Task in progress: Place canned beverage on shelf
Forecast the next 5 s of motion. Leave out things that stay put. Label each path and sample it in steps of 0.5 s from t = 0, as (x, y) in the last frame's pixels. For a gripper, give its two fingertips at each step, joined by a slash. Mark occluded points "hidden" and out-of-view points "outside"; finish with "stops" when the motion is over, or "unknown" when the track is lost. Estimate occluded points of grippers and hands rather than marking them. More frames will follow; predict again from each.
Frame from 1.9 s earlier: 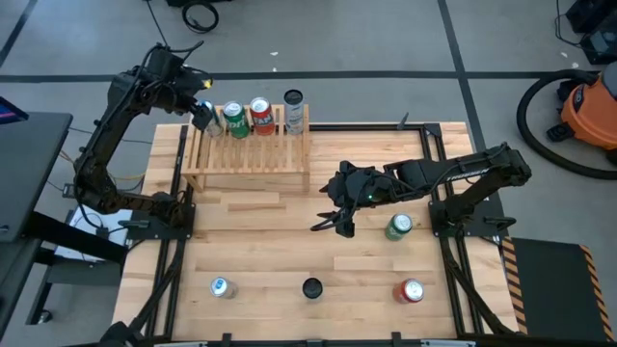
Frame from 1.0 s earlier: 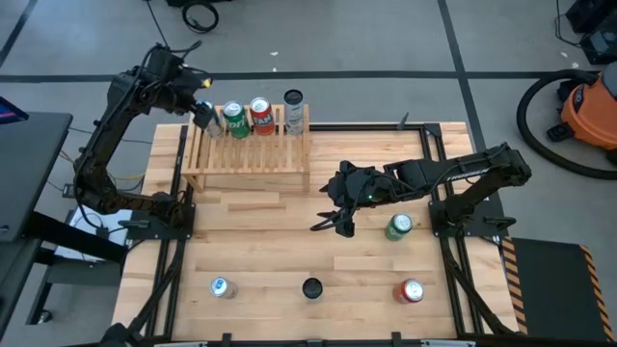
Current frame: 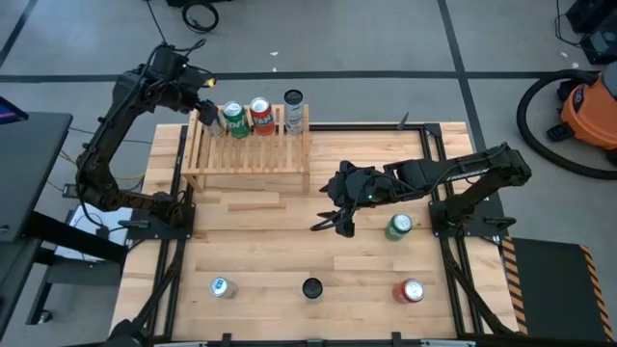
robot's left gripper: (201, 102)/(216, 112) (201, 103)/(216, 112) (201, 105)/(214, 112) (201, 106)/(214, 112) (206, 107)/(215, 119) (211, 108)/(217, 122) (215, 109)/(219, 125) (211, 107)/(215, 123) (206, 108)/(212, 123) (204, 108)/(212, 121) (201, 107)/(211, 122)

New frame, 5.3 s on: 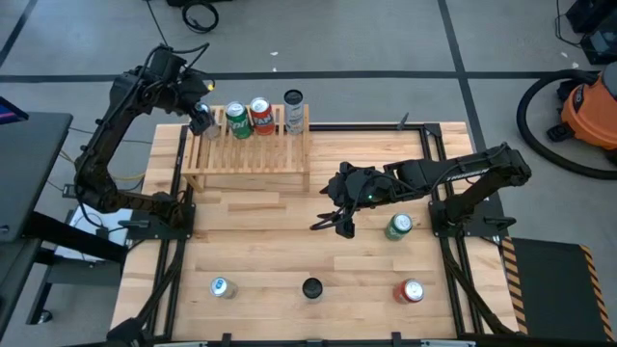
robot's left gripper: (201, 102)/(212, 118) (198, 93)/(211, 109) (191, 86)/(208, 99) (176, 97)/(194, 108) (166, 110)/(185, 119) (180, 126)/(197, 131) (199, 129)/(215, 135) (193, 126)/(212, 132) (197, 122)/(216, 127) (198, 119)/(217, 122) (201, 119)/(220, 124)

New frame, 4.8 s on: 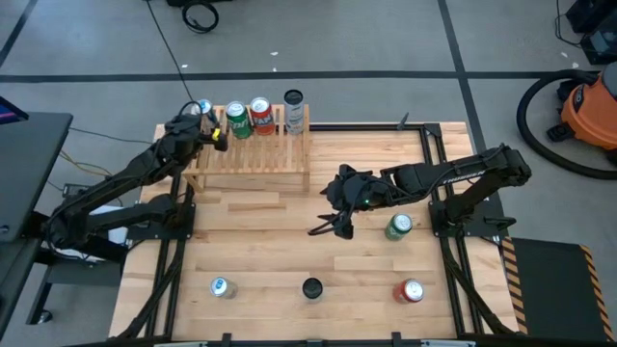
blue and silver can: (208, 118) (211, 117) (213, 121) (215, 124) stops
robot's left gripper: (201, 119)/(220, 124) (204, 120)/(218, 124) (204, 121)/(215, 125) (203, 123)/(213, 126) (203, 120)/(213, 123) (194, 116)/(204, 120) (201, 119)/(210, 124) (207, 124)/(216, 129) (209, 125)/(219, 132) (202, 121)/(222, 136) (204, 123)/(224, 138)
robot's right gripper: (318, 217)/(321, 194) (319, 218)/(321, 196) (319, 218)/(321, 196) (319, 218)/(321, 196) (313, 217)/(315, 193) (306, 214)/(308, 190) stops

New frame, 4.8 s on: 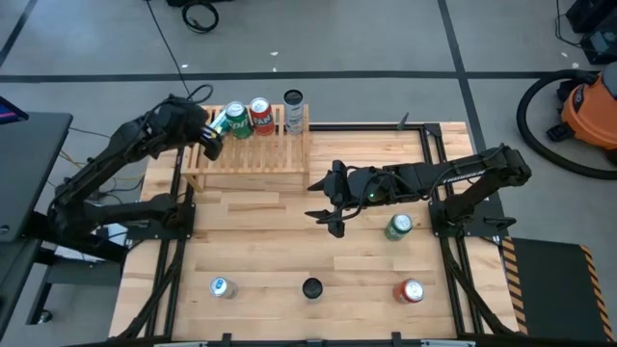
robot's left gripper: (203, 121)/(224, 137) (205, 124)/(224, 138) (206, 126)/(225, 139) (206, 125)/(225, 138) (207, 127)/(223, 137) (208, 130)/(220, 138) (208, 129)/(219, 137) (208, 130)/(220, 137) (209, 132)/(221, 139) (201, 129)/(213, 136) (192, 138)/(204, 146)

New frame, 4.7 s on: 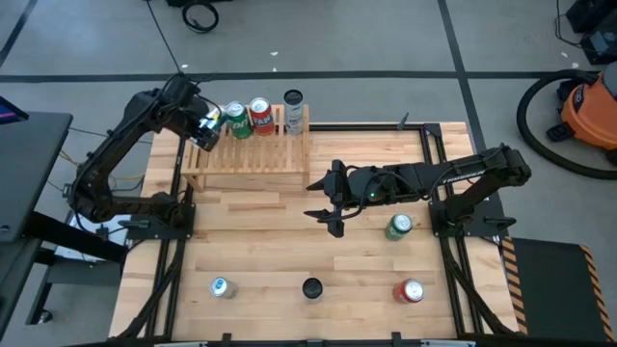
blue and silver can: (208, 124) (203, 126) (197, 128) (203, 132) (206, 134) (202, 132) (203, 137) (219, 141) (239, 145) (246, 145) (249, 145)
robot's left gripper: (200, 132)/(211, 140) (187, 139)/(199, 147) (187, 138)/(198, 146) (200, 141)/(206, 151) (210, 139)/(208, 153) (208, 137)/(202, 153) (211, 143)/(201, 159) (227, 146)/(214, 161) (245, 151)/(231, 165) (254, 154)/(239, 167) (253, 153)/(238, 166)
robot's right gripper: (304, 213)/(307, 190) (304, 213)/(307, 190) (302, 212)/(305, 188) (293, 203)/(296, 178) (289, 165)/(293, 140) (286, 149)/(290, 124) (254, 164)/(253, 135) (242, 160)/(238, 131) (244, 160)/(238, 131) (243, 156)/(239, 131) (242, 153)/(239, 132)

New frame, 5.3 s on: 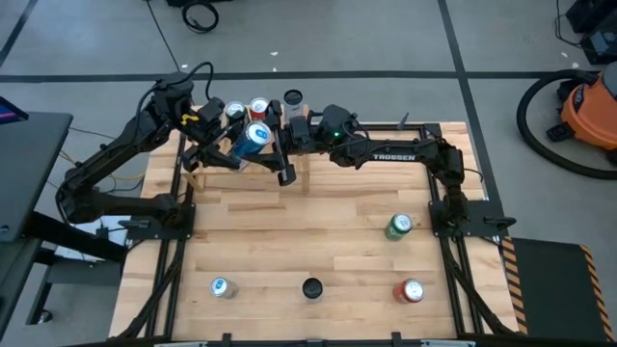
robot's left gripper: (253, 152)/(238, 166) (255, 149)/(239, 165) (254, 150)/(236, 168) (249, 142)/(235, 160) (243, 135)/(232, 153) (236, 144)/(225, 159) stops
robot's right gripper: (243, 151)/(239, 129) (242, 147)/(240, 125) (242, 146)/(240, 125) (243, 144)/(240, 124) (246, 137)/(244, 118) (246, 135)/(245, 118) (242, 143)/(242, 127) (246, 152)/(245, 136) (250, 155)/(250, 140) (251, 152)/(251, 136) (252, 152)/(253, 135)

